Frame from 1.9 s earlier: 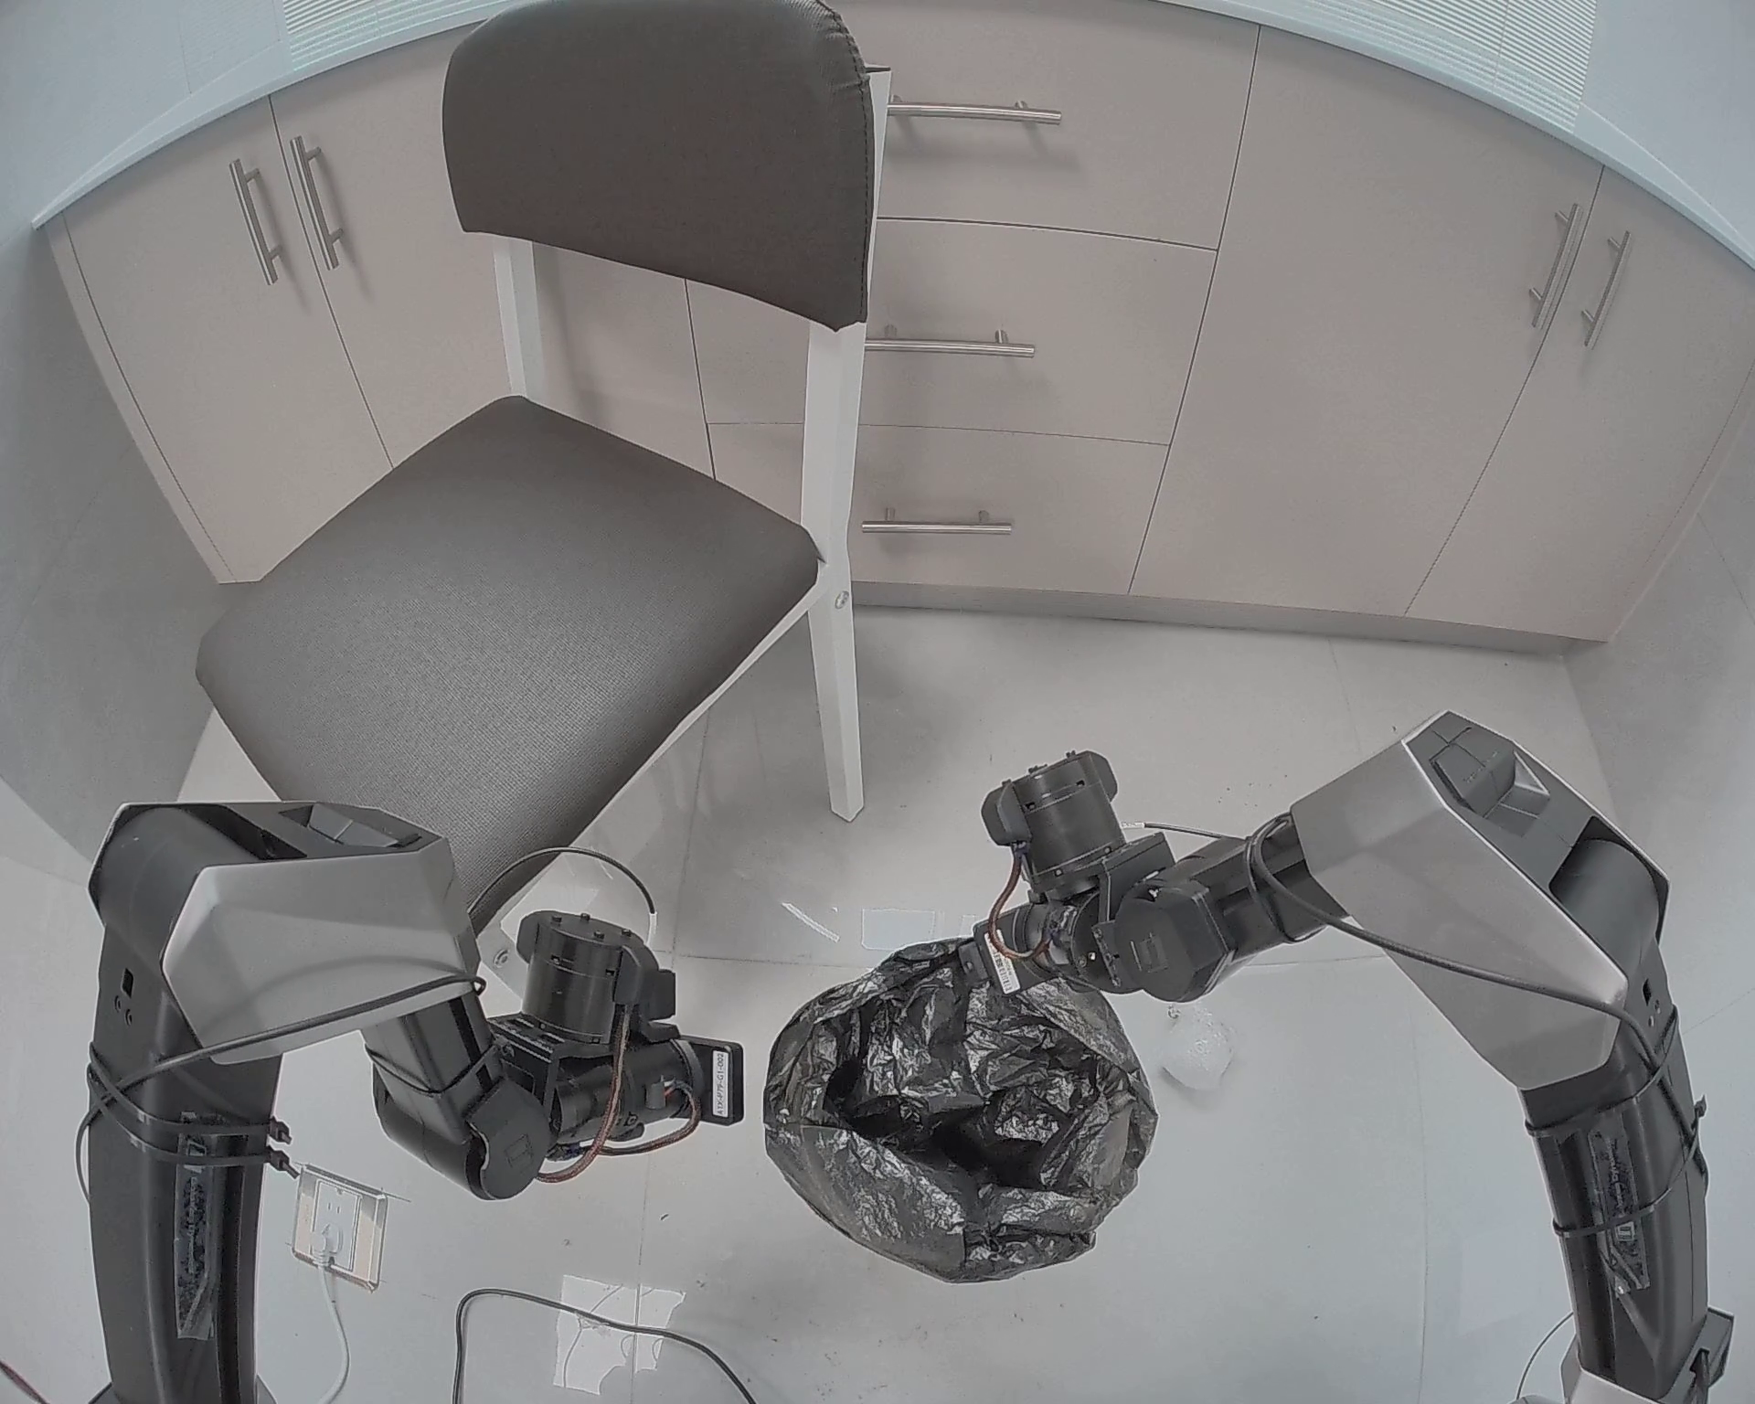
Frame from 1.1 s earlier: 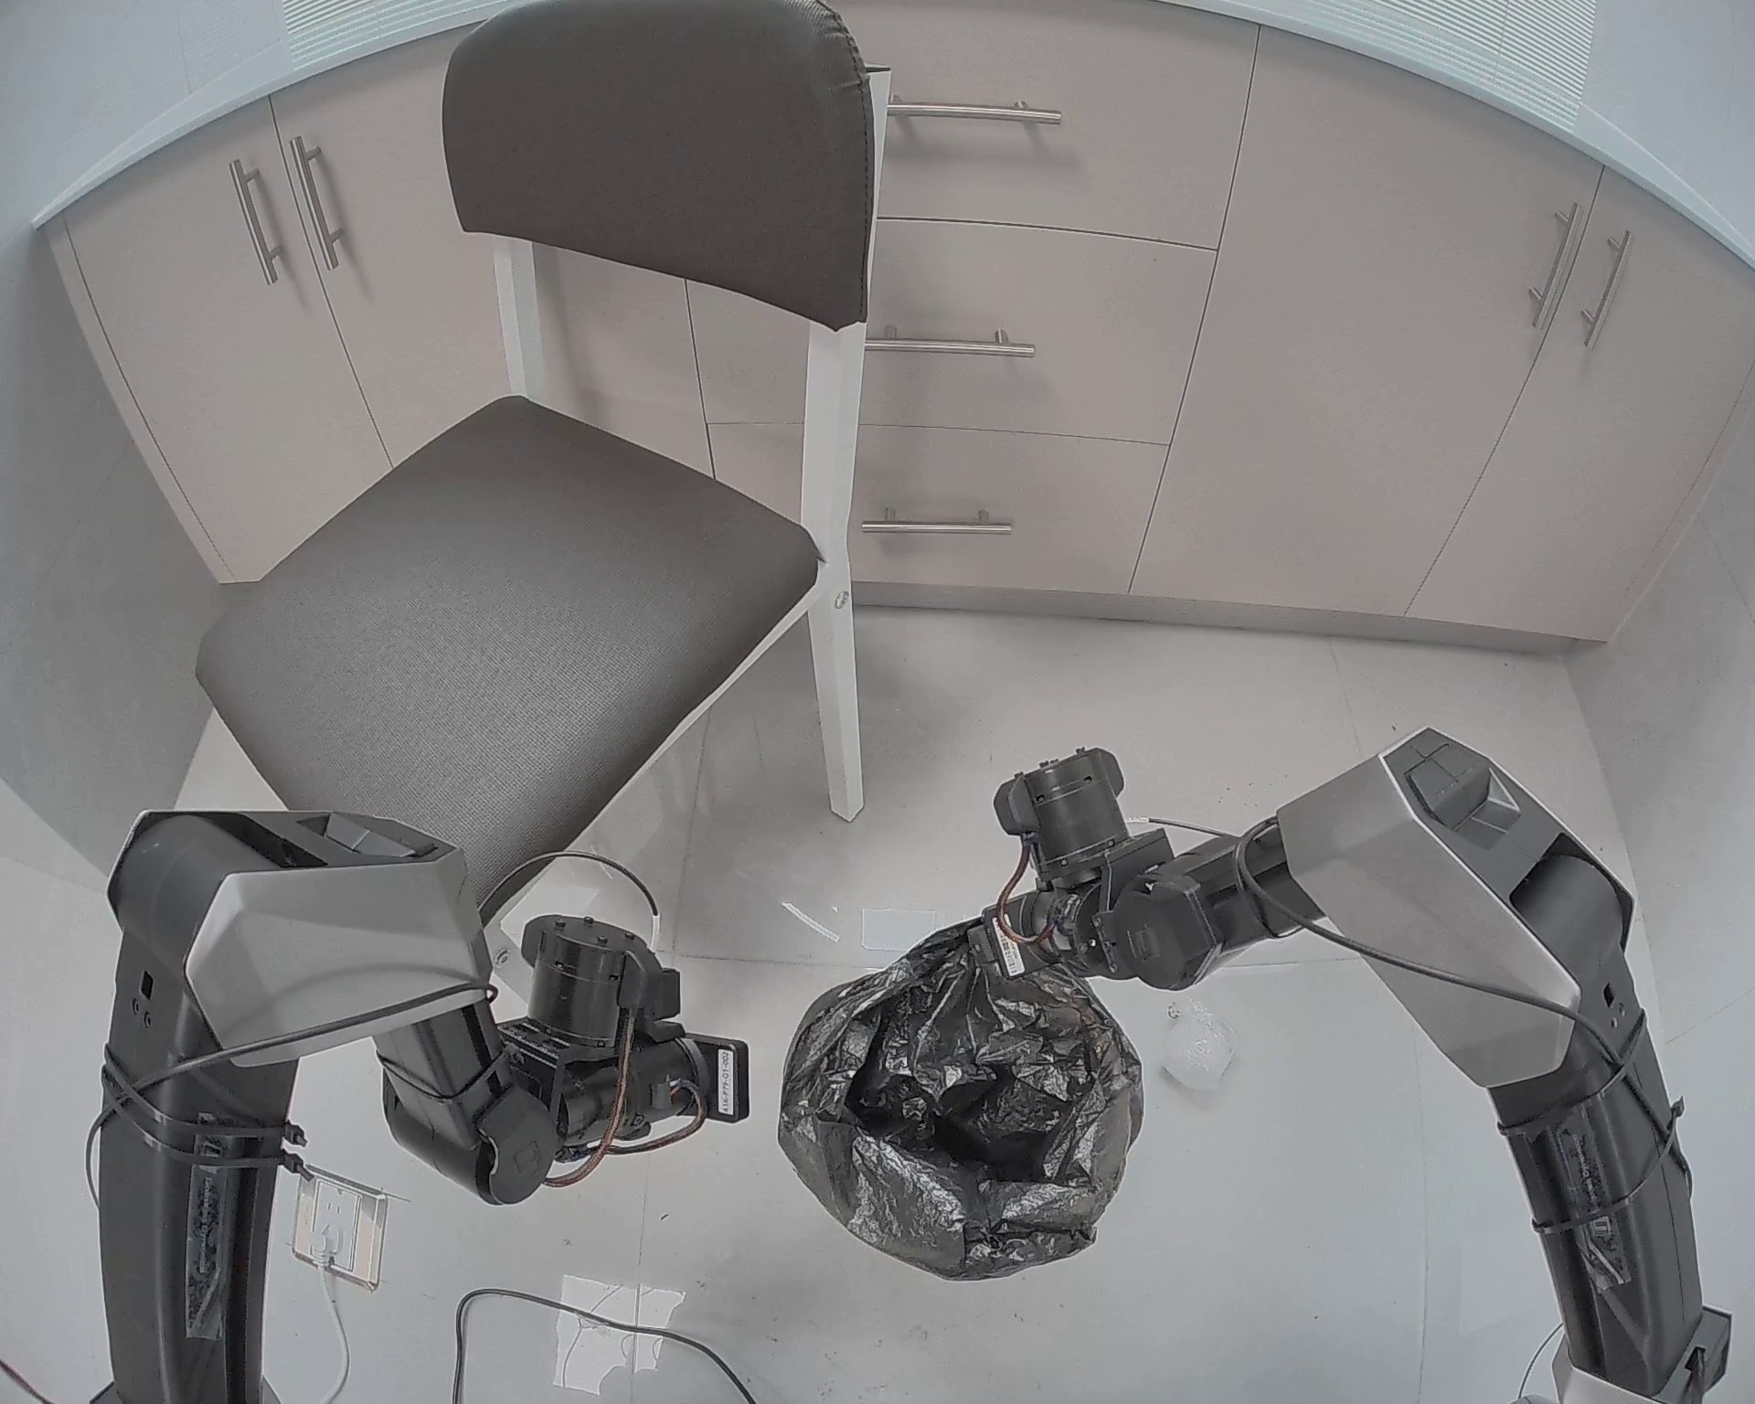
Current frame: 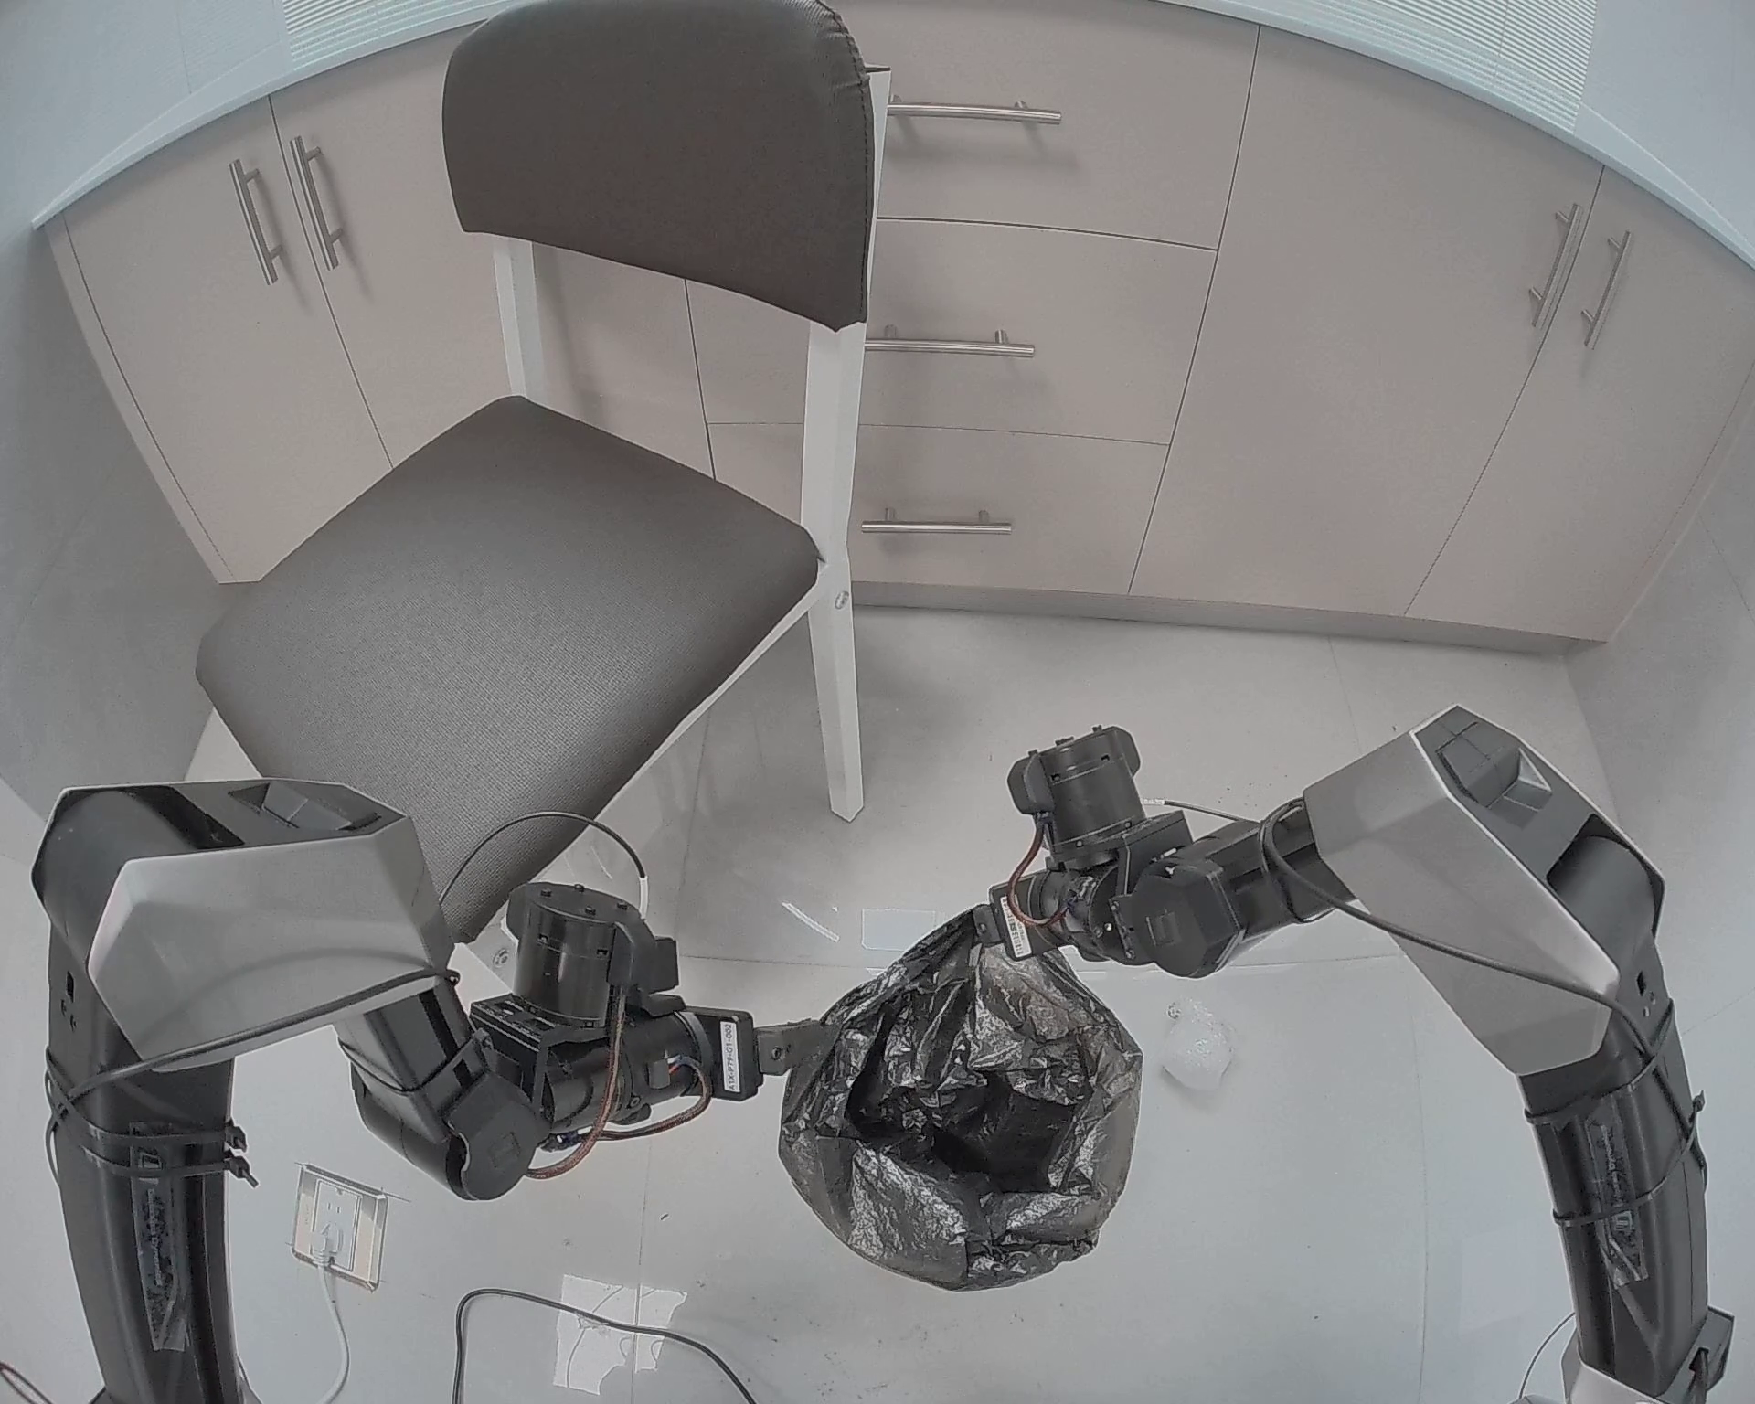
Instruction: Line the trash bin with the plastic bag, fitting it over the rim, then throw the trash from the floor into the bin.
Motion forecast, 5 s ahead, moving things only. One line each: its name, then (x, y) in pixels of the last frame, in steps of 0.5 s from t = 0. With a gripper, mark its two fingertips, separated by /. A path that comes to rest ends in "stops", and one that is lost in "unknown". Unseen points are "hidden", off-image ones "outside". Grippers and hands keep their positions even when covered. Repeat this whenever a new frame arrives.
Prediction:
robot's left gripper: (696, 1016)/(812, 1027) (742, 1005)/(864, 1021) (764, 1012)/(884, 1034) (751, 993)/(870, 1009) (718, 969)/(835, 974) (699, 981)/(814, 985) (694, 1019)/(808, 1036) (704, 997)/(818, 1003) stops
robot's right gripper: (992, 909)/(1110, 869) (991, 910)/(1112, 869) (994, 898)/(1118, 863) (991, 889)/(1115, 855) (990, 895)/(1114, 862) (990, 897)/(1114, 866) (993, 919)/(1115, 885) (994, 1012)/(1108, 957) (999, 1029)/(1109, 977) (1015, 996)/(1125, 949) (1014, 978)/(1126, 933)

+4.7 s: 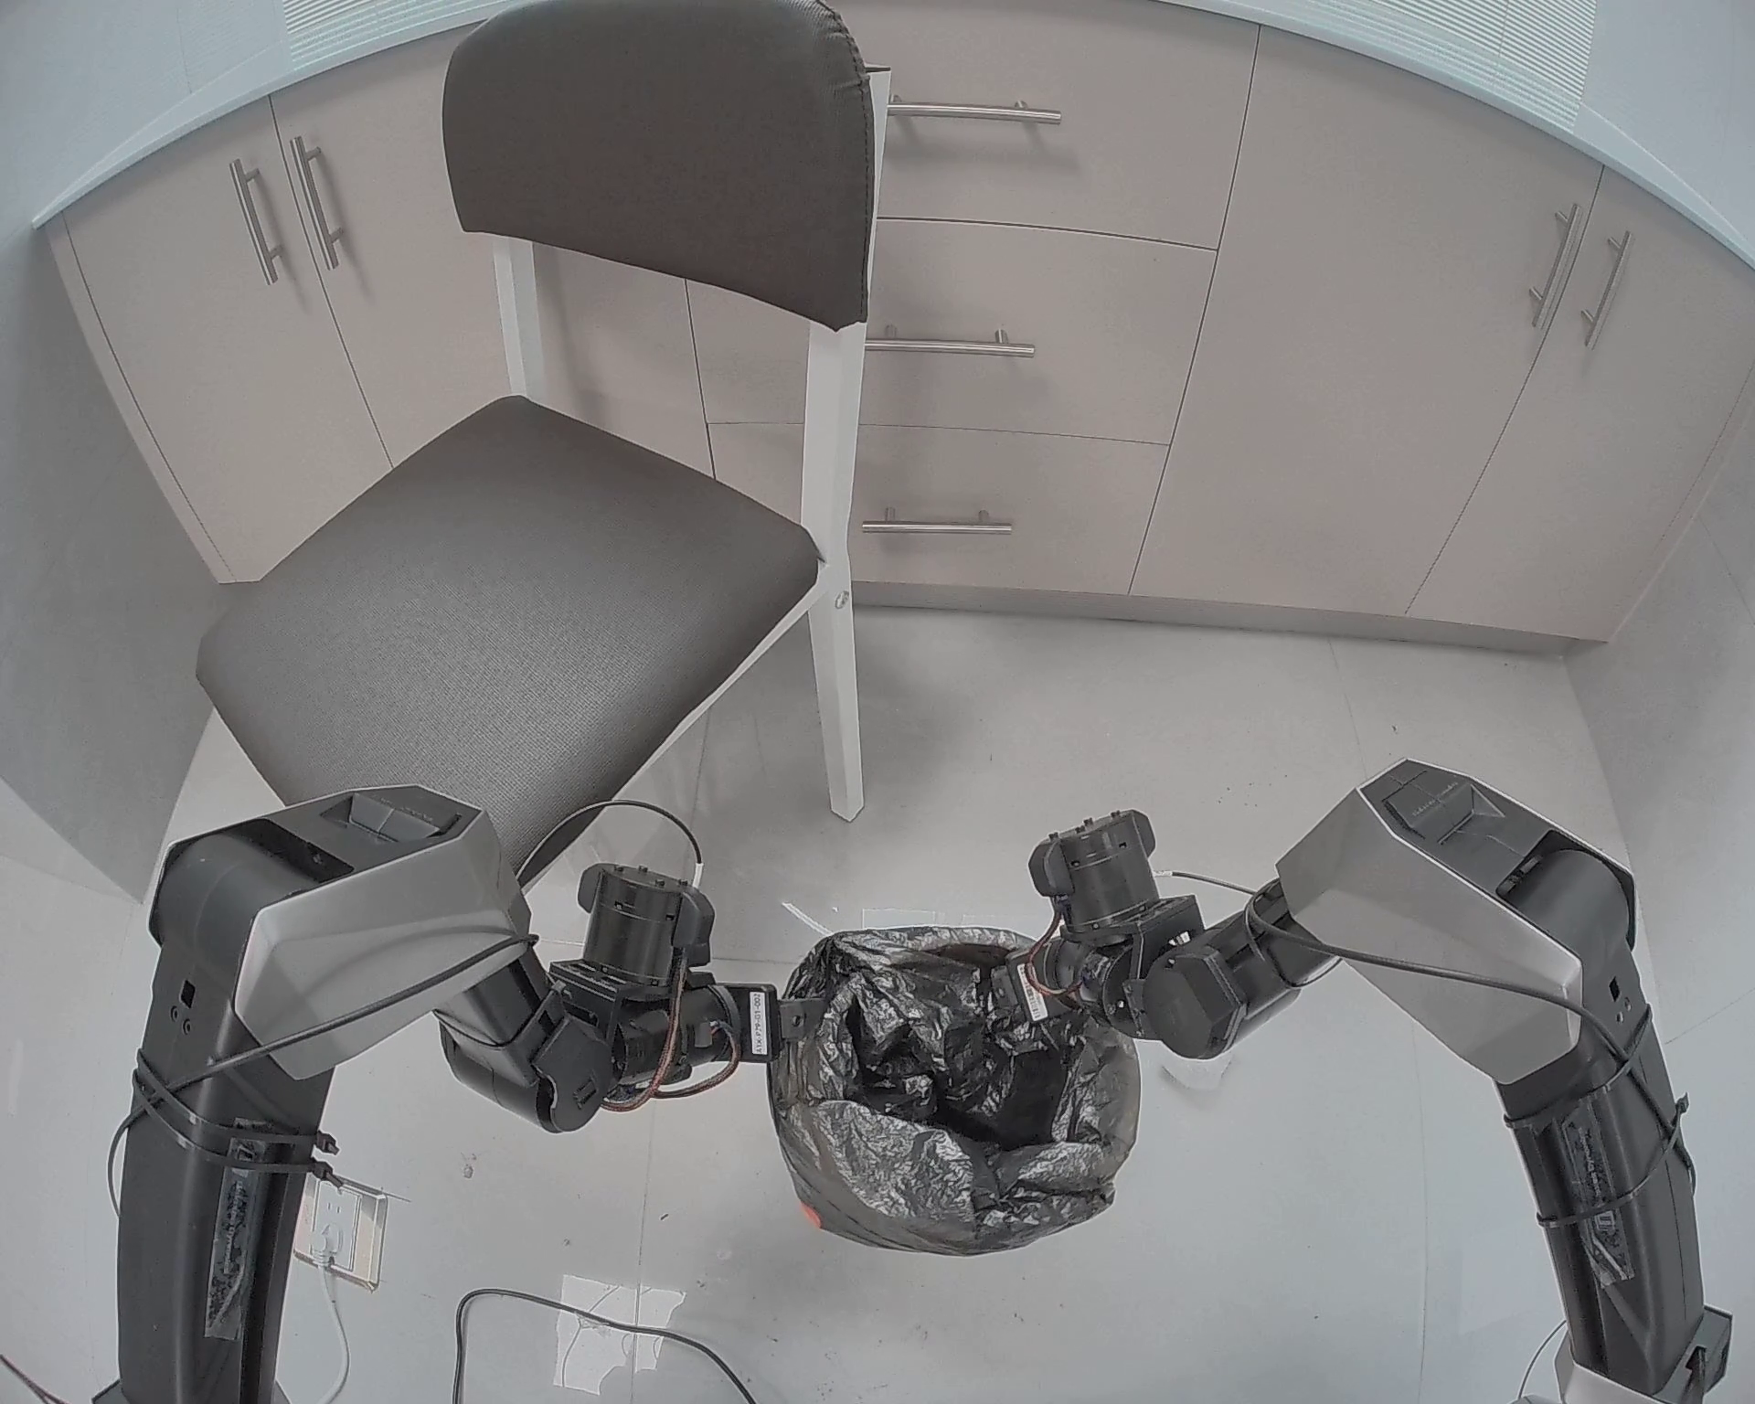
robot's left gripper: (704, 1002)/(816, 1005) (703, 1004)/(815, 1008) (703, 1003)/(816, 1007) (702, 1004)/(815, 1009) (730, 1011)/(849, 1027) (738, 943)/(854, 1013) (767, 922)/(872, 1007) (793, 914)/(898, 992) (819, 887)/(922, 958) (817, 907)/(916, 974) (806, 908)/(908, 968)
robot's right gripper: (1010, 967)/(1122, 924) (1020, 1002)/(1132, 952) (1054, 1047)/(1166, 991) (1085, 1046)/(1198, 998) (1005, 1012)/(1125, 987) (1007, 1001)/(1126, 978) (1017, 984)/(1136, 963) (1018, 980)/(1137, 959) (1021, 969)/(1140, 950) stops

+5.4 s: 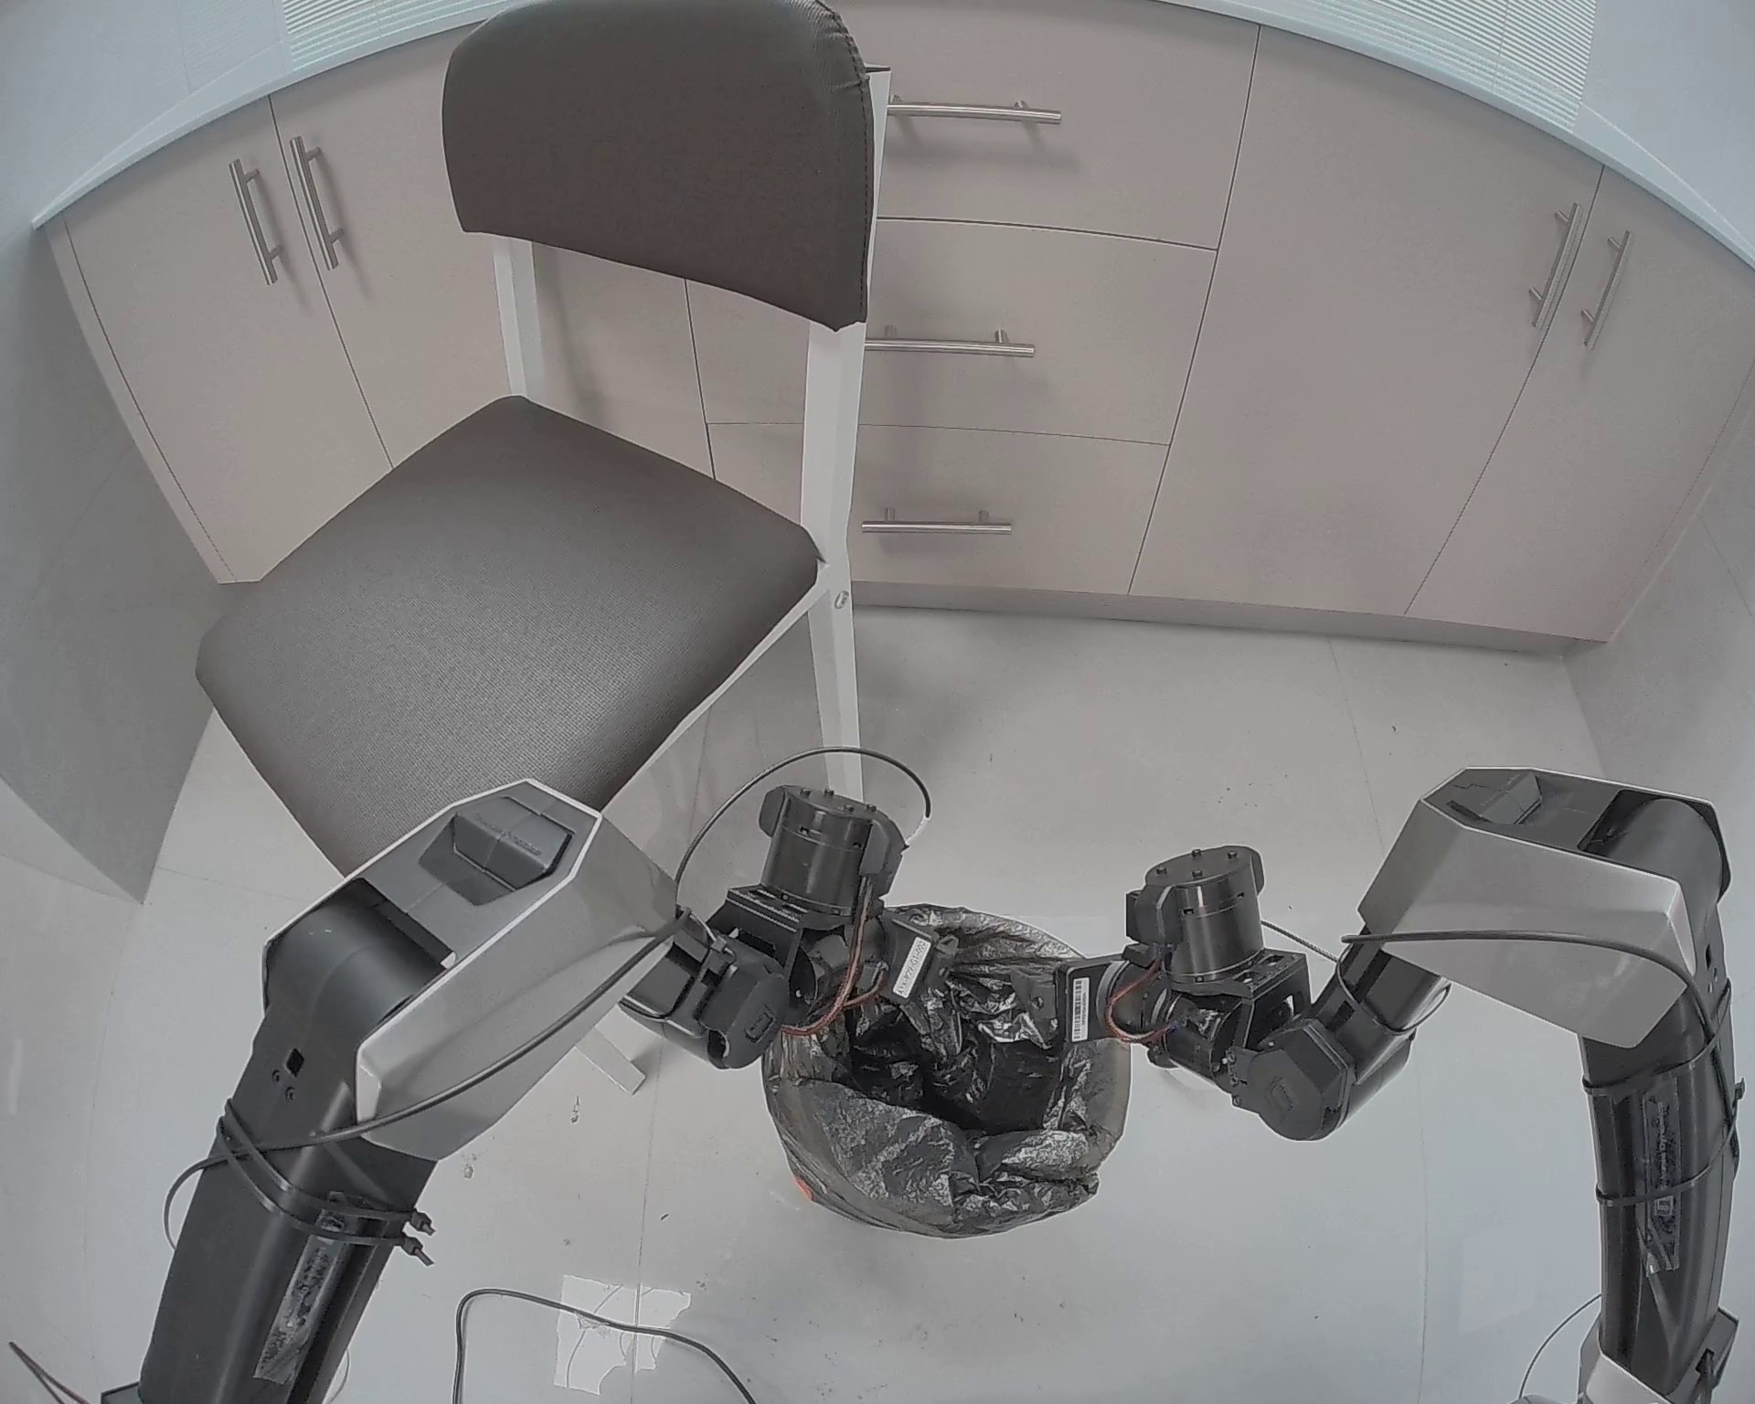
robot's left gripper: (833, 887)/(946, 939) (842, 863)/(982, 921) (531, 923)/(689, 959) (128, 977)/(256, 991) (59, 1104)/(167, 1113) (77, 1176)/(173, 1179) (71, 1174)/(165, 1180) (74, 1180)/(168, 1190) (70, 1179)/(163, 1191) (52, 1181)/(155, 1199) (86, 1191)/(192, 1229)
robot's right gripper: (1025, 969)/(1143, 949) (1028, 970)/(1146, 949) (1068, 919)/(1185, 902) (1168, 728)/(1282, 731) (1163, 857)/(1264, 849) (1178, 1054)/(1270, 1042) (1161, 1055)/(1253, 1043) (1163, 1050)/(1253, 1035) (1205, 1047)/(1227, 1043) (1225, 1075)/(1247, 1072) (1231, 1054)/(1253, 1051)

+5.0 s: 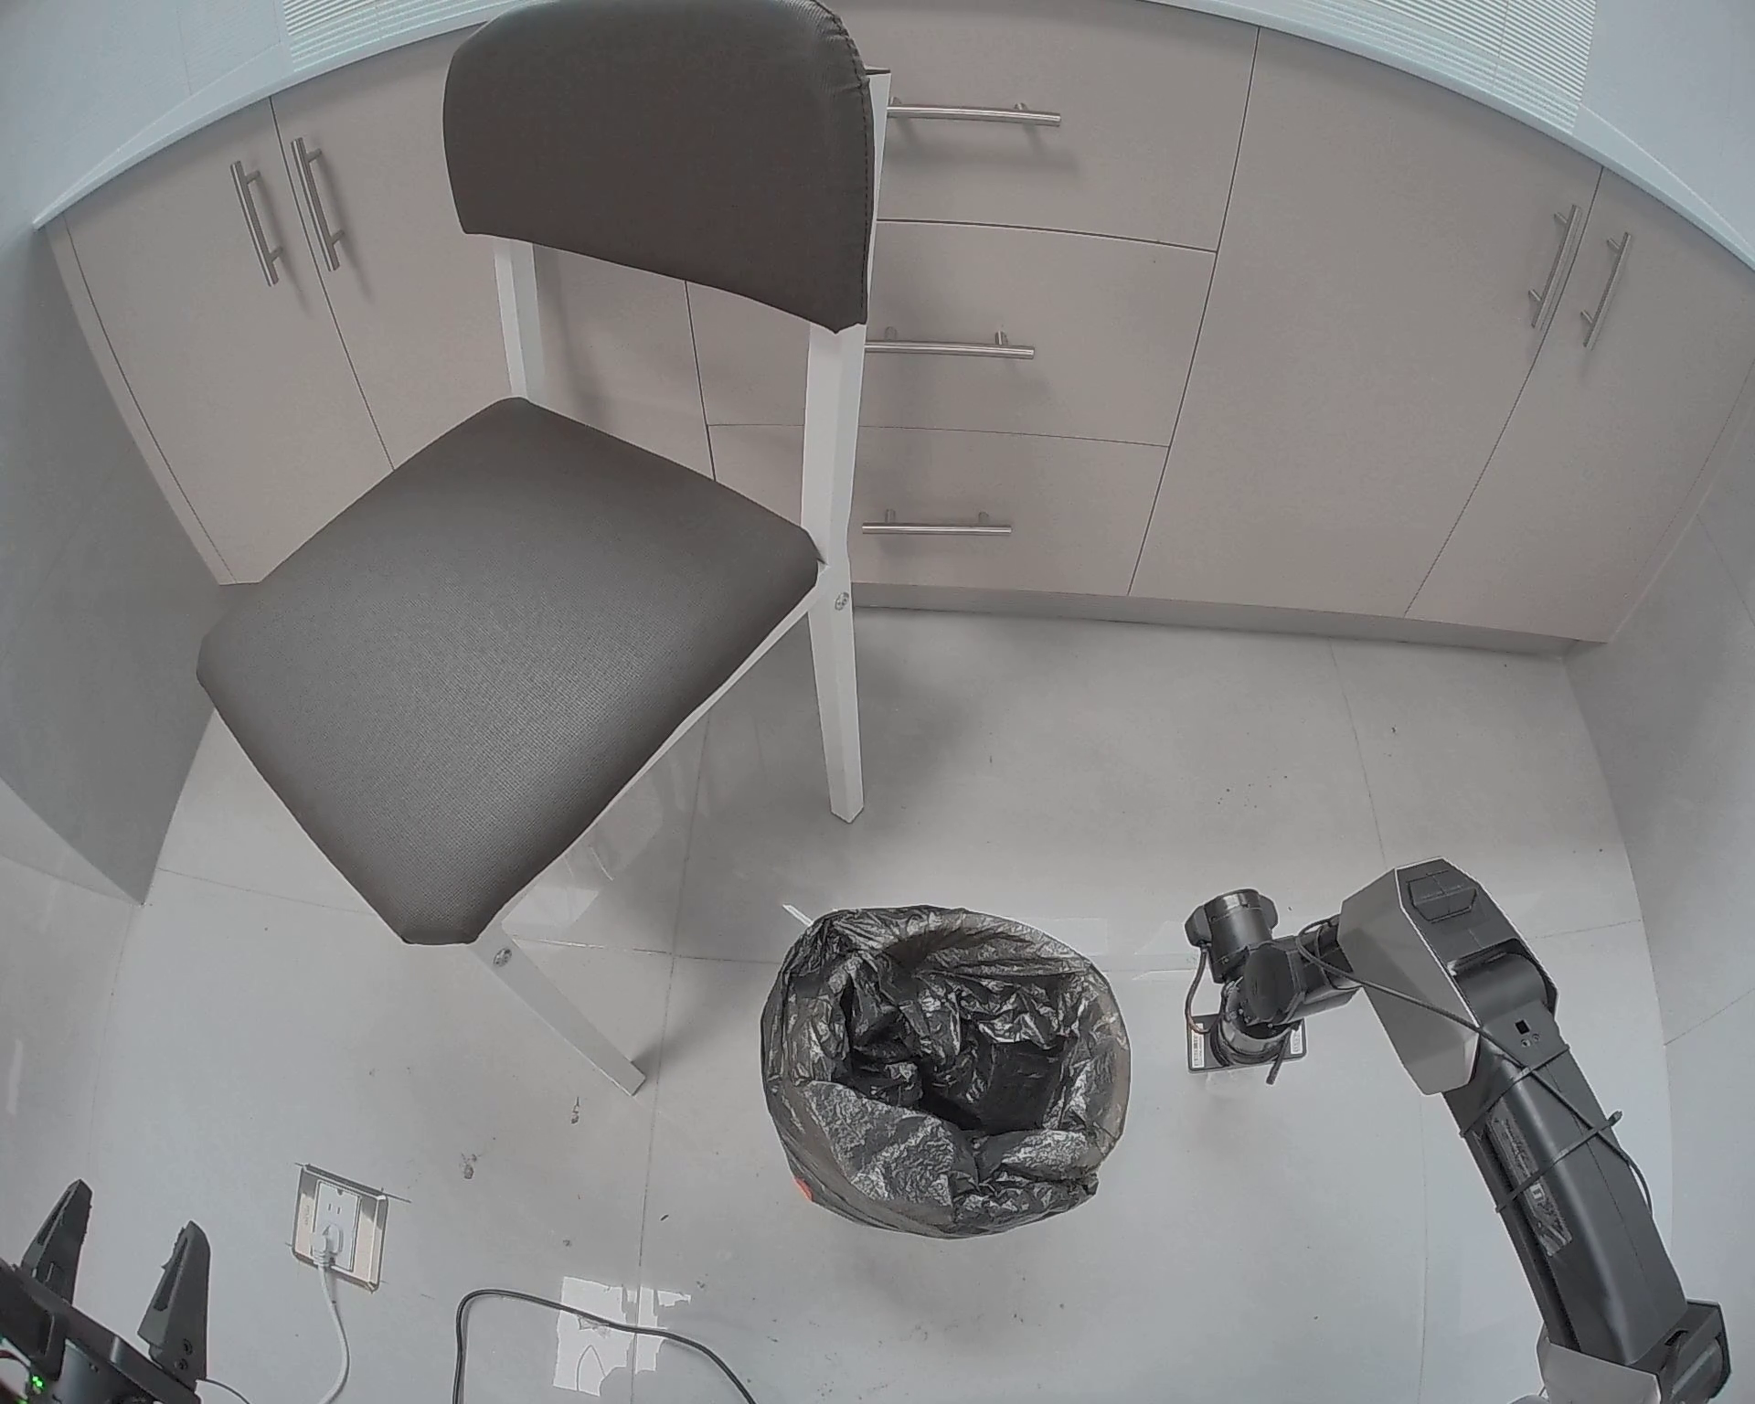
crumpled white paper: hidden hidden hidden (1174, 845) hidden hidden hidden hidden (982, 1119) stops
robot's left gripper: (86, 1191)/(192, 1229) (74, 1191)/(180, 1218) (72, 1189)/(178, 1220) (69, 1190)/(170, 1216) (70, 1193)/(164, 1212) stops
robot's right gripper: (1231, 1054)/(1253, 1051) (1229, 1052)/(1251, 1049) (1225, 1010)/(1249, 1005) (1221, 884)/(1247, 875) (1046, 819)/(1077, 799) (909, 935)/(939, 910) (919, 1000)/(944, 976) (932, 1015)/(956, 993) (886, 1042)/(989, 951) (924, 1011)/(955, 984) (954, 1015)/(958, 1011)

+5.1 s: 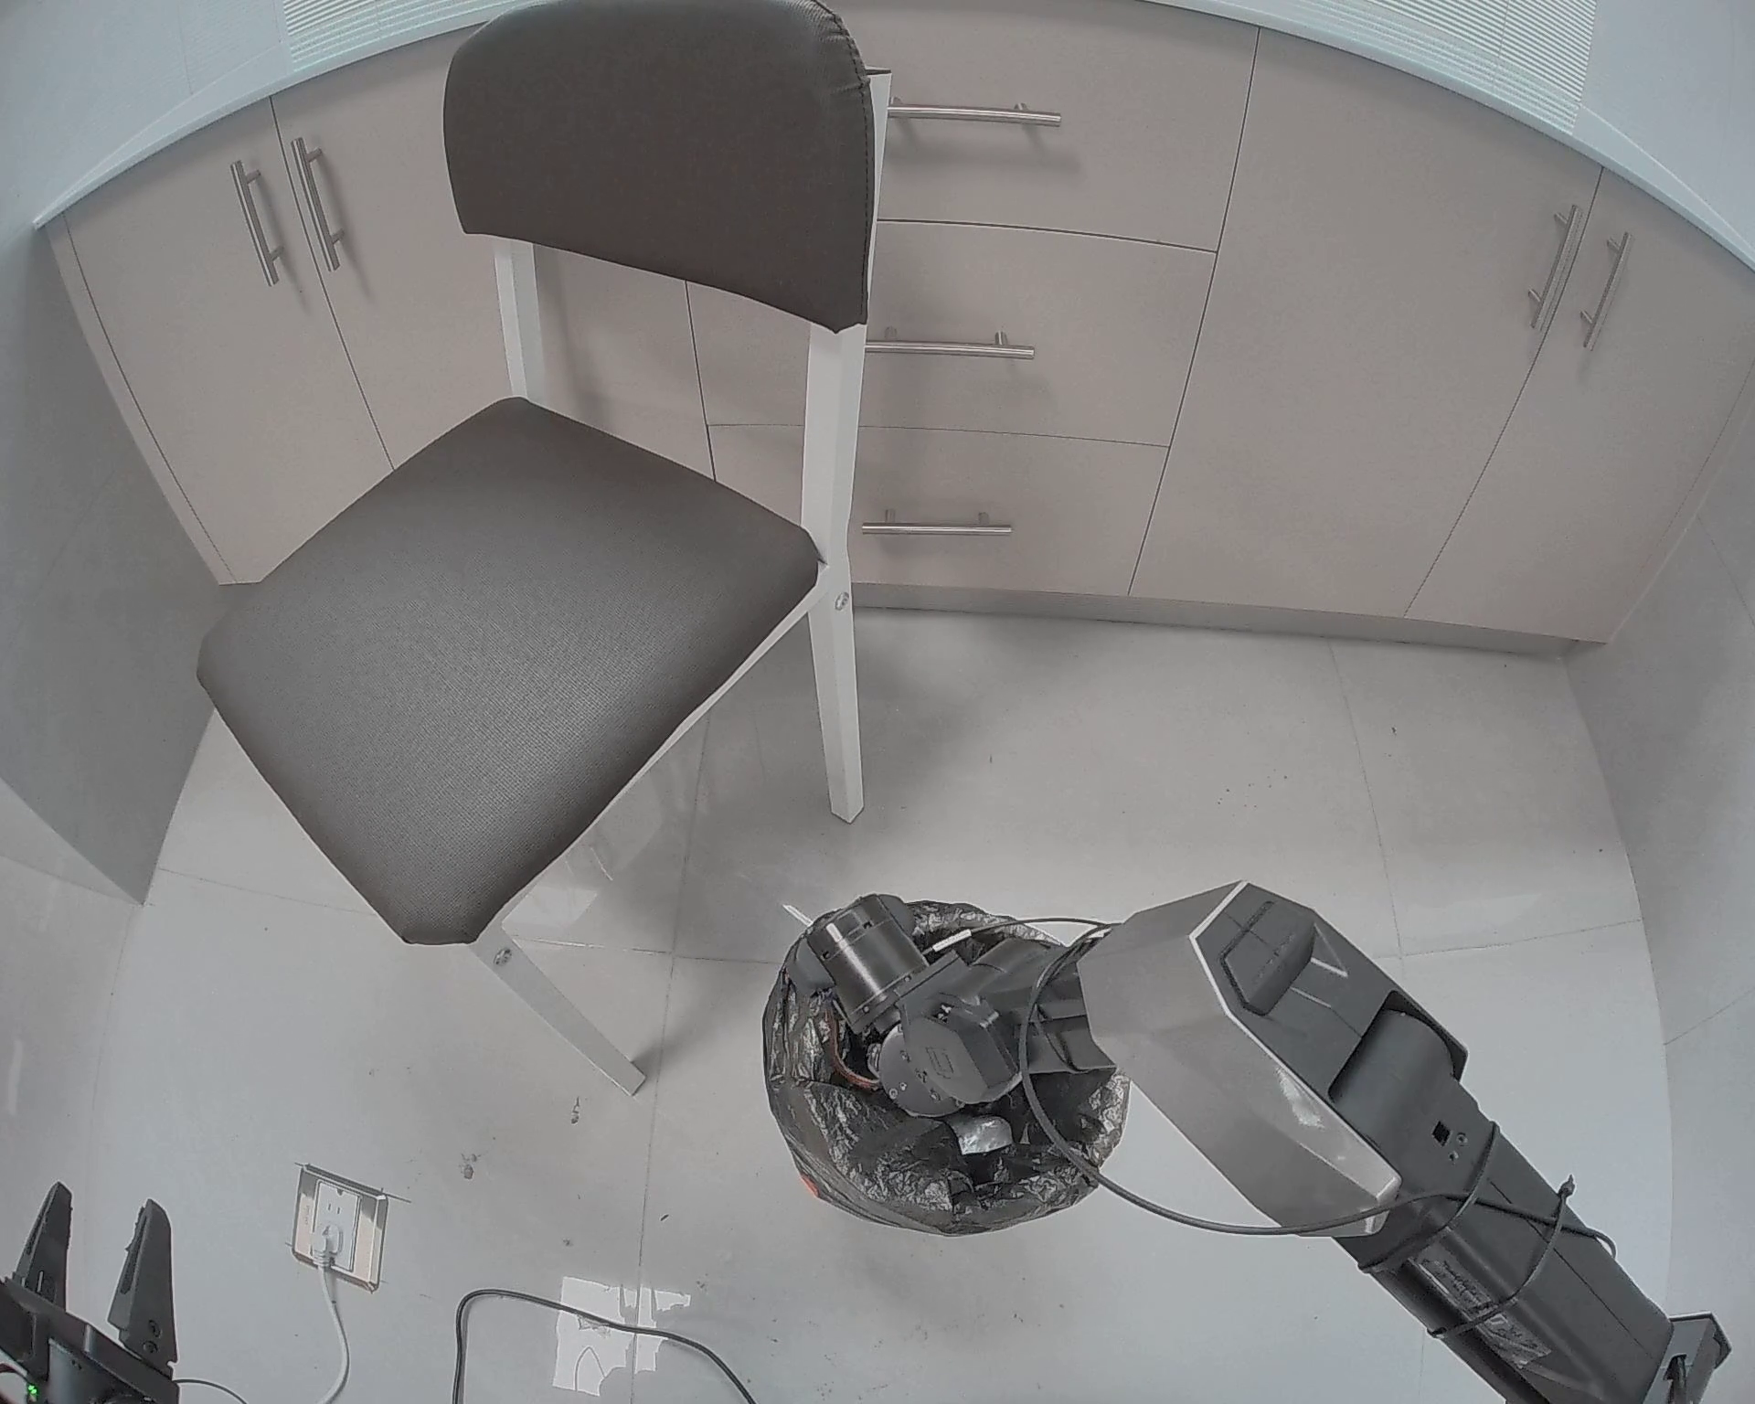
robot's left gripper: (64, 1193)/(152, 1208) (64, 1193)/(151, 1207) (32, 1189)/(121, 1191) (88, 1187)/(219, 1259) (99, 1192)/(226, 1257) (117, 1196)/(245, 1270) (79, 1177)/(203, 1241) stops
robot's right gripper: (962, 1026)/(966, 1022) (973, 1088)/(977, 1084) (971, 1085)/(975, 1082) (945, 1045)/(949, 1042) (860, 926)/(865, 921) (849, 741)/(856, 736) (912, 579)/(920, 573) (999, 484)/(1008, 478) (1294, 397)/(1302, 391) outside outside

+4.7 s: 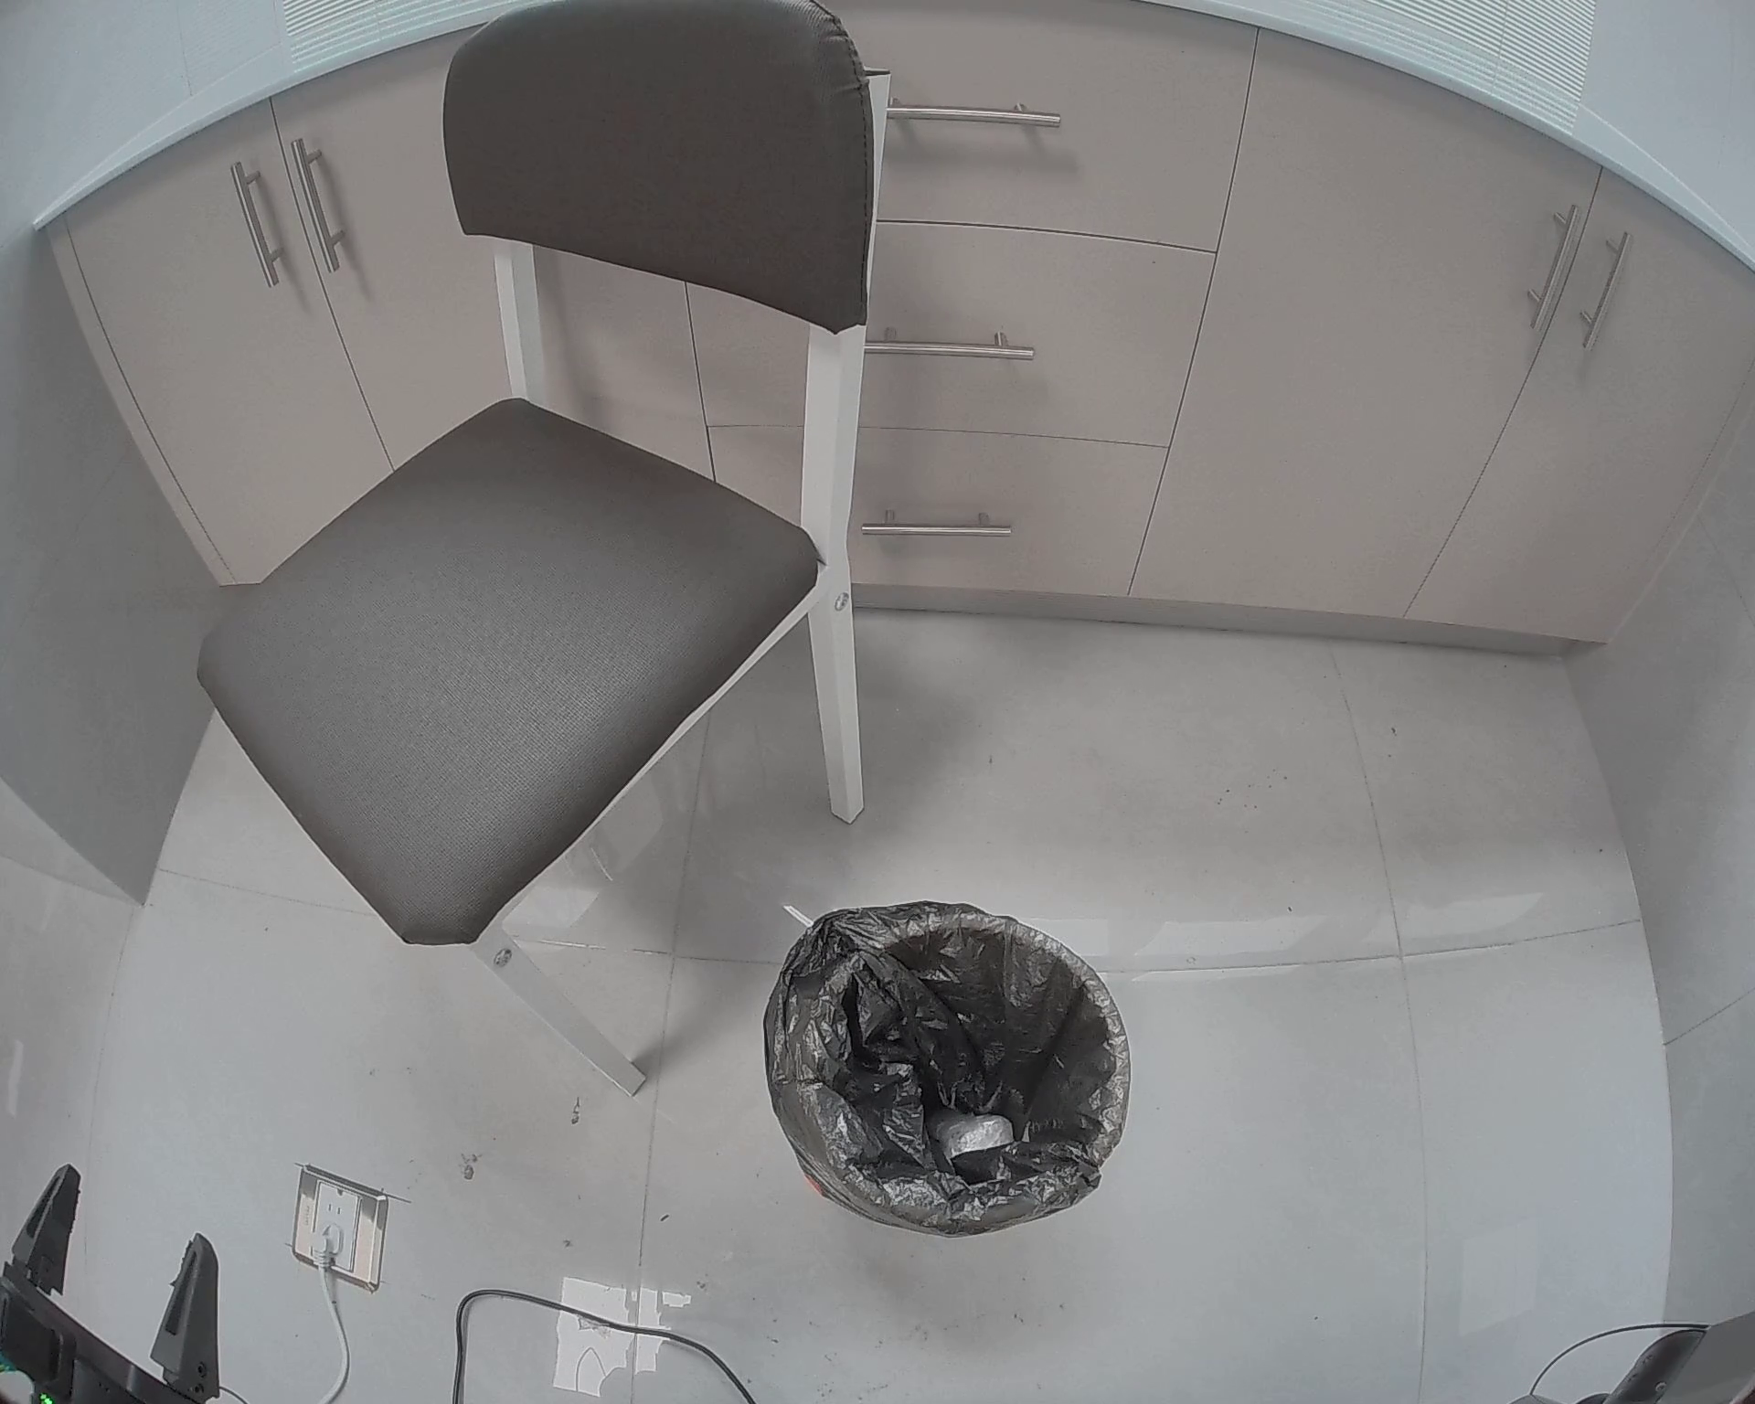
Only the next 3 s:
robot's right gripper: outside outside outside outside outside outside (1714, 1142)/(1718, 1139)

